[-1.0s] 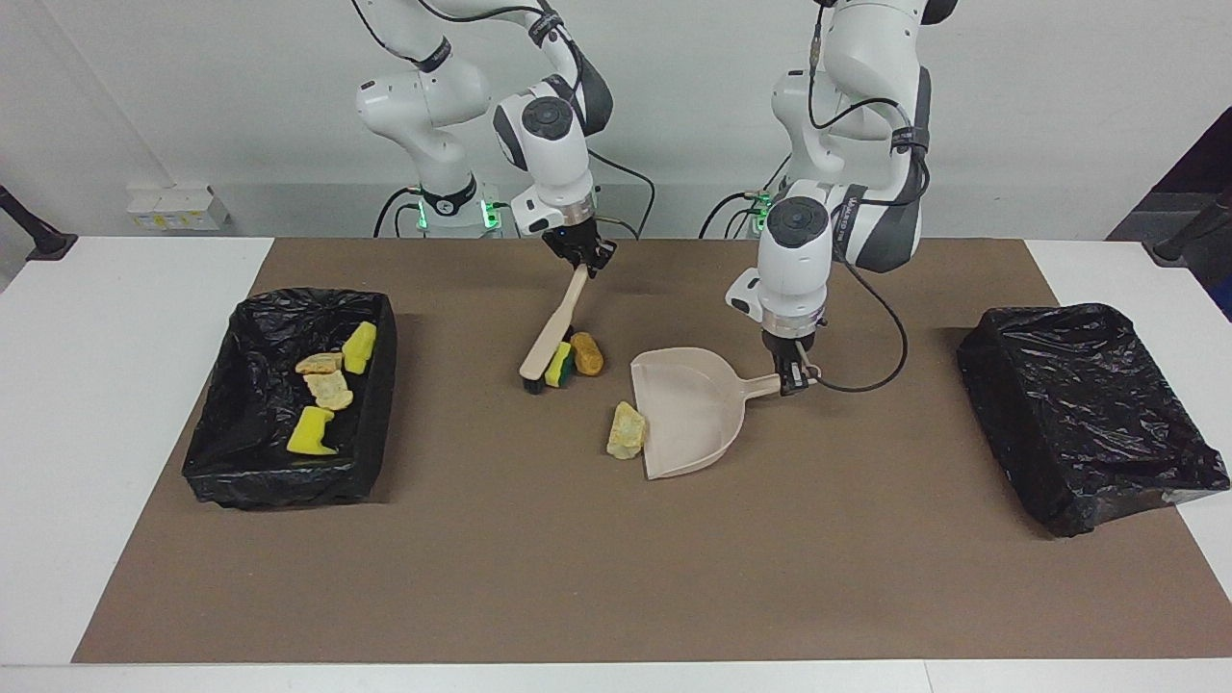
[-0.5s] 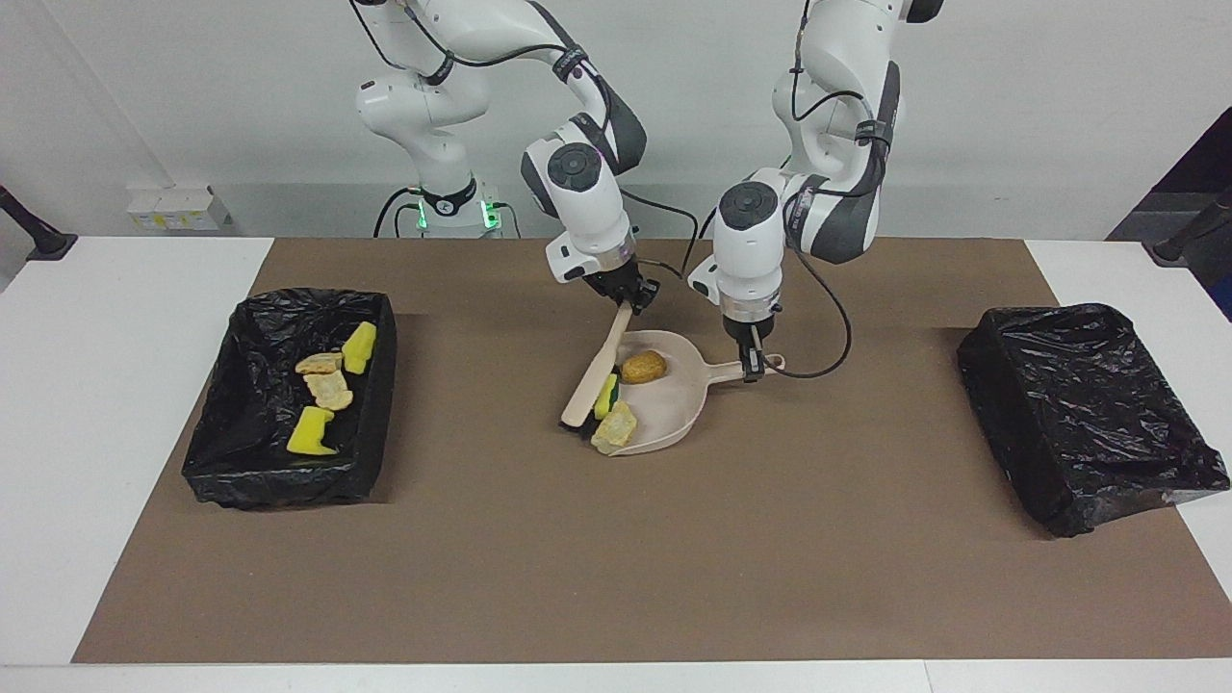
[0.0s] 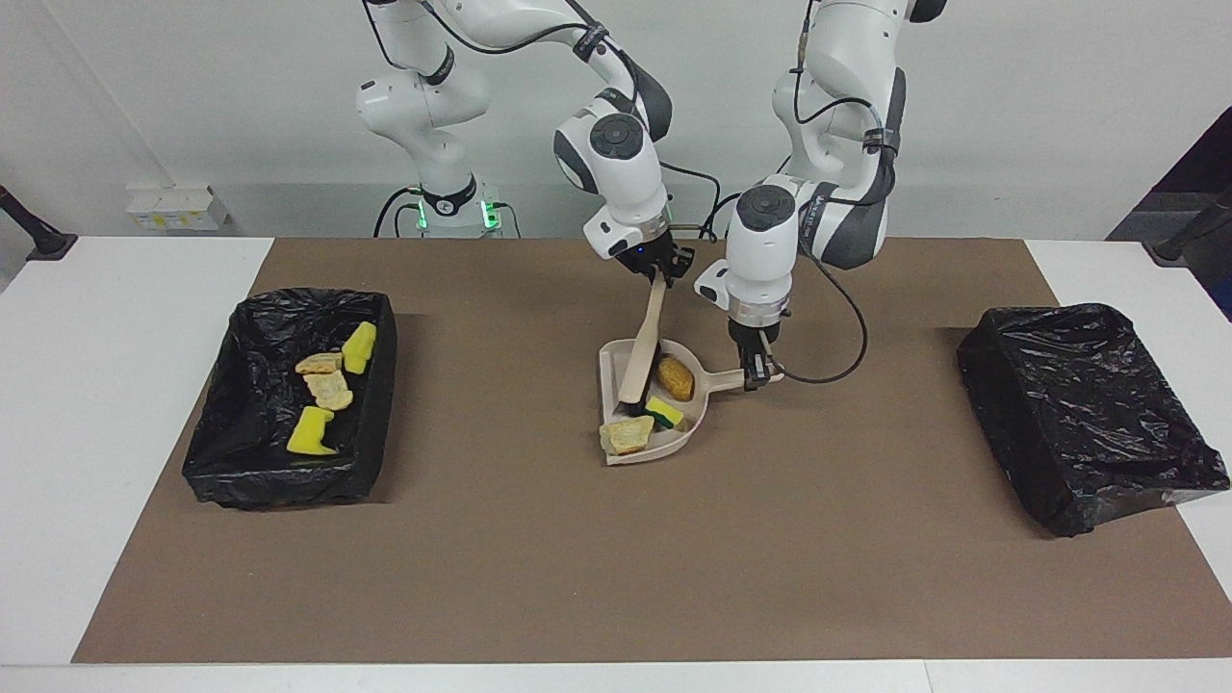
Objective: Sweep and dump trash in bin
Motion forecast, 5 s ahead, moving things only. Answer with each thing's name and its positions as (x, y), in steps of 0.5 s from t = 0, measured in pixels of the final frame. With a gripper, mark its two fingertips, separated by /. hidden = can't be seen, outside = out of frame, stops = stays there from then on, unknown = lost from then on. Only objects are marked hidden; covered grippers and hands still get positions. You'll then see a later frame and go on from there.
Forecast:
beige hand brush: (645, 345) (659, 327) (647, 313) (640, 299) (677, 289) (698, 295) stops
beige dustpan: (656, 398) (668, 408) (707, 414) (762, 416) (854, 402) (971, 369) (1076, 348) (1144, 356) (1171, 362) (1163, 349) (1052, 386)
brown oval food piece: (674, 377) (687, 389) (720, 391) (776, 389) (864, 373) (979, 343) (1082, 324) (1112, 354) (1074, 404) stops
yellow and green sponge piece: (662, 414) (676, 426) (716, 430) (775, 433) (867, 419) (985, 386) (1087, 366) (1137, 387) (1133, 422) (1137, 436) (1138, 439)
pale yellow bread-like chunk: (626, 435) (639, 444) (680, 452) (738, 457) (831, 447) (948, 412) (1050, 390) (1111, 417) (1131, 459) (1135, 471) (1136, 474)
robot's left gripper: (747, 375)/(751, 390) (756, 383)/(762, 398) (791, 388)/(798, 403) (860, 381)/(868, 398) (950, 367)/(961, 385) (1075, 340)/(1086, 357) (1210, 301)/(1222, 318) outside outside outside (1164, 300)/(1184, 316)
robot's right gripper: (656, 284)/(669, 286) (653, 264)/(668, 262) (613, 255)/(628, 253) (612, 243)/(627, 241) (660, 232)/(674, 231) (683, 249)/(696, 248) (690, 252)/(702, 251) (686, 257)/(704, 256) (680, 278)/(720, 276) (583, 277)/(644, 278) (415, 301)/(486, 302)

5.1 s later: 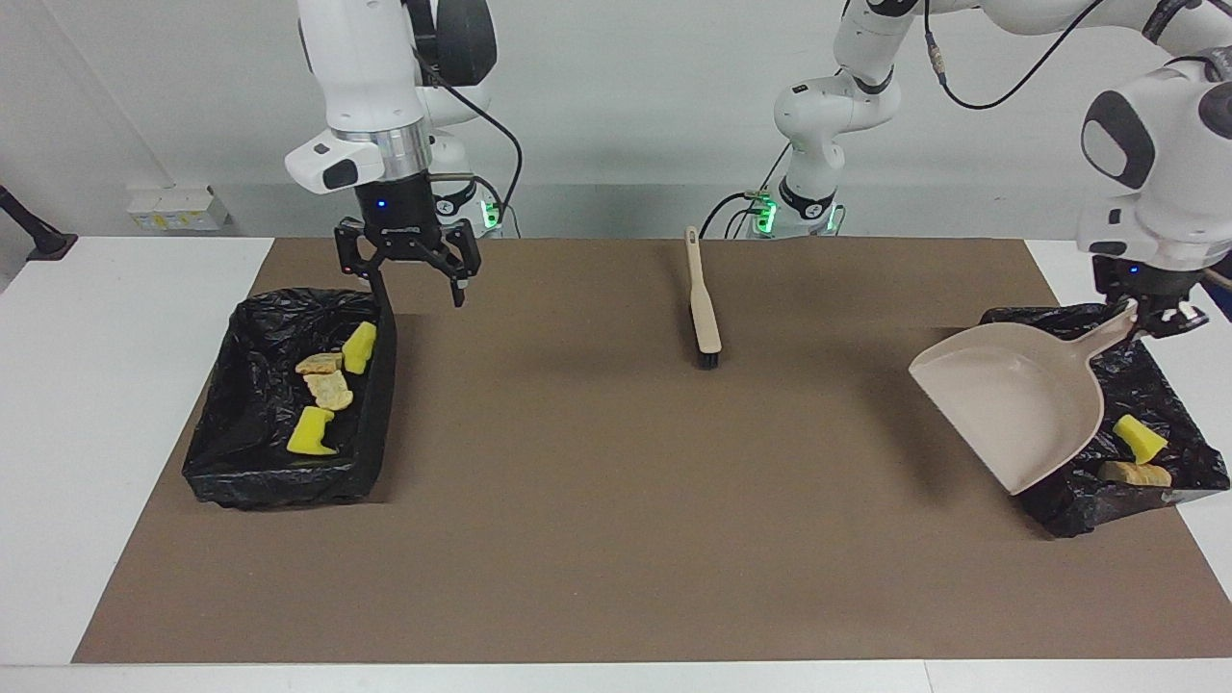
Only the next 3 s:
beige dustpan: (1016, 398) (892, 465) (787, 486) (726, 483) (714, 474) stops
robot's left gripper: (1114, 318)/(1133, 334) (951, 365)/(972, 376) (797, 396)/(818, 400) (700, 392)/(719, 392) (716, 384)/(768, 377) (855, 374)/(915, 371) (926, 282)/(991, 283)
robot's right gripper: (383, 301)/(454, 303) (325, 277)/(400, 280) (308, 195)/(383, 200) (310, 207)/(382, 211) (322, 209)/(394, 210) (333, 209)/(405, 207) (347, 208)/(419, 203)

